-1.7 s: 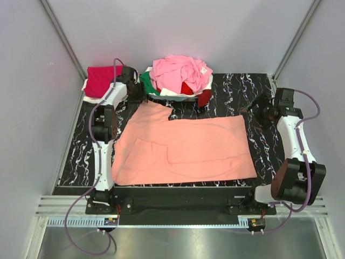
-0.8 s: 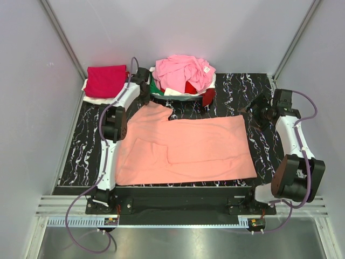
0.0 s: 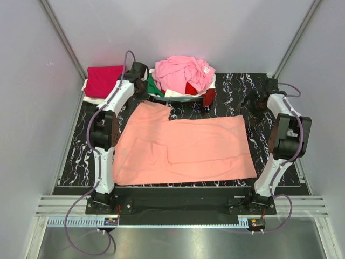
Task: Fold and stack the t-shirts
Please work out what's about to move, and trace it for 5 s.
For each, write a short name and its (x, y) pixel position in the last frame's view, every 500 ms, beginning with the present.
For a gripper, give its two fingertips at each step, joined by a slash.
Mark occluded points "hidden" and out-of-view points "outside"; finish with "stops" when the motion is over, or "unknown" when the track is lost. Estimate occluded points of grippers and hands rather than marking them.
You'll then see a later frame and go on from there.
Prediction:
basket heaped with clothes: (182, 80) (182, 81) (182, 81) (181, 81) (178, 84) (173, 89) (171, 90) (179, 85) (186, 80) stops
robot's left gripper: (143, 101)/(143, 101) (143, 109)/(143, 109) (143, 108)/(143, 108) (143, 108)/(143, 108) (138, 106)/(138, 106) (132, 122)/(134, 122) (136, 117)/(142, 117) (142, 95)/(151, 93) (127, 107)/(136, 106) (128, 135)/(134, 133) (128, 138)/(133, 136)
robot's right gripper: (237, 110)/(248, 120) (234, 116)/(245, 124) (238, 112)/(247, 118) (236, 118)/(237, 118) (239, 119)/(239, 119) (241, 121)/(241, 121) (238, 124)/(238, 124) (239, 117)/(239, 117) (239, 120)/(239, 120) (238, 124)/(238, 124) (237, 124)/(237, 124)

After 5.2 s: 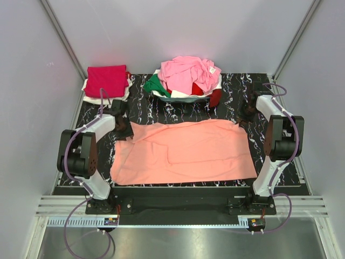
salmon t-shirt: (183, 153) (183, 153) (183, 153) (182, 152) (182, 158) stops
robot's left gripper: (126, 139)/(132, 137) (128, 138)/(131, 137) (130, 133)/(130, 133) (123, 120)/(123, 120) (117, 132)/(117, 132) (114, 149)/(119, 147) (118, 153)/(126, 150) (134, 150)/(142, 147) (147, 146)/(155, 145) (154, 154)/(160, 153) (171, 177)/(175, 177)
robot's right gripper: (237, 124)/(237, 124) (237, 124)/(237, 124) (237, 124)/(237, 124) (242, 122)/(242, 122) (245, 135)/(245, 135) (242, 138)/(255, 148) (229, 127)/(241, 136) (223, 140)/(226, 142) (222, 142)/(226, 145) stops

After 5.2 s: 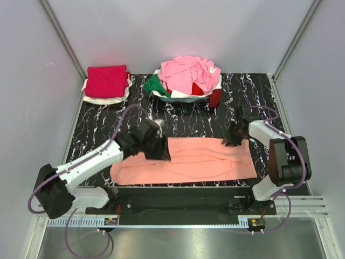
salmon t-shirt: (182, 160) (182, 161) (182, 165) (182, 166) (181, 163) (178, 156) (171, 151) (169, 148) (167, 145) (162, 138) (160, 136)
robot's left gripper: (162, 159)/(170, 159) (143, 151)/(151, 151) (143, 160)/(150, 159) (150, 189)/(159, 189) (137, 163)/(146, 160) (141, 139)/(147, 137) (154, 100)/(162, 98) (145, 122)/(154, 120) (149, 121)/(157, 119) (136, 111)/(145, 110) (134, 134)/(149, 133)
robot's right gripper: (223, 143)/(226, 145) (223, 141)/(226, 143) (223, 141)/(225, 142) (222, 142)/(224, 143) (218, 142)/(221, 143) (210, 152)/(213, 154) (160, 165)/(168, 166) (189, 154)/(199, 154) (191, 155)/(201, 155) (189, 151)/(198, 151) (197, 158)/(206, 159)

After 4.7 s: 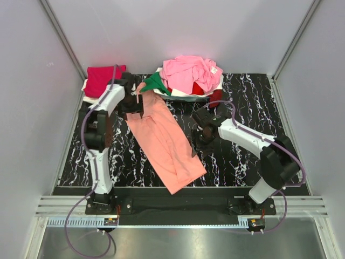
salmon t-shirt: (160, 136) (160, 136) (160, 136) (160, 136) (160, 136) (159, 137) (157, 138) (156, 136) (155, 133) (155, 132) (154, 131)
robot's left gripper: (128, 119)/(142, 117) (144, 164)/(157, 163) (163, 184)/(176, 181) (164, 190)/(177, 187) (172, 188)/(173, 188) (172, 188)/(172, 188) (169, 187)/(169, 187) (153, 162)/(153, 162) (147, 151)/(147, 151) (144, 146)/(144, 146) (141, 141)/(141, 141)
robot's right gripper: (193, 156)/(202, 156) (198, 161)/(207, 162) (201, 170)/(208, 171) (204, 170)/(204, 170) (204, 170)/(204, 170) (202, 171)/(202, 171) (202, 166)/(202, 166) (187, 137)/(187, 137) (180, 129)/(180, 129) (176, 123)/(176, 123) (174, 121)/(174, 121)

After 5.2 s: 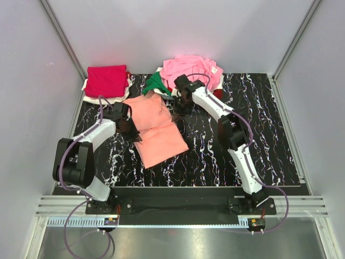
robot's left gripper: (140, 140)/(141, 140) (127, 131)/(134, 125) (145, 142)/(149, 141) (145, 139)/(149, 137) (129, 135)/(140, 130) (136, 166)/(147, 161) (138, 170)/(149, 164) (141, 169)/(150, 164) (143, 168)/(151, 163) (144, 167)/(150, 164) (148, 166)/(148, 166)
robot's right gripper: (174, 121)/(174, 121) (172, 113)/(183, 116) (178, 120)/(180, 121) (172, 121)/(174, 121) (173, 126)/(184, 128) (186, 146)/(197, 147) (186, 145)/(191, 146) (185, 148)/(192, 149) (184, 151)/(191, 152) (184, 150)/(186, 150) (186, 152)/(186, 152)

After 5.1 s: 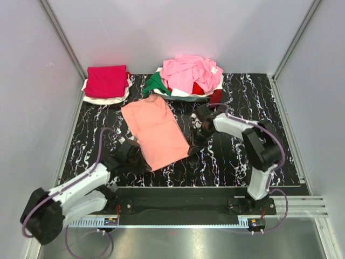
salmon t-shirt: (156, 133) (165, 147) (170, 151) (170, 149) (169, 147) (168, 147) (168, 147) (168, 147) (168, 146) (144, 124) (126, 99)
robot's left gripper: (150, 168)/(150, 168) (159, 185)/(159, 185) (154, 160)/(154, 160) (145, 148)/(145, 148) (140, 140)/(140, 140) (124, 135)/(138, 128) (130, 149)/(143, 142) (138, 145)/(147, 139) (144, 142)/(144, 142) (123, 105)/(123, 105) (115, 82)/(115, 81)
robot's right gripper: (189, 154)/(189, 154) (197, 168)/(197, 168) (193, 144)/(193, 144) (189, 127)/(189, 127) (181, 122)/(181, 122) (180, 120)/(191, 122) (187, 134)/(202, 137) (191, 149)/(204, 152) (193, 155)/(205, 158) (178, 156)/(189, 158) (176, 157)/(187, 160)

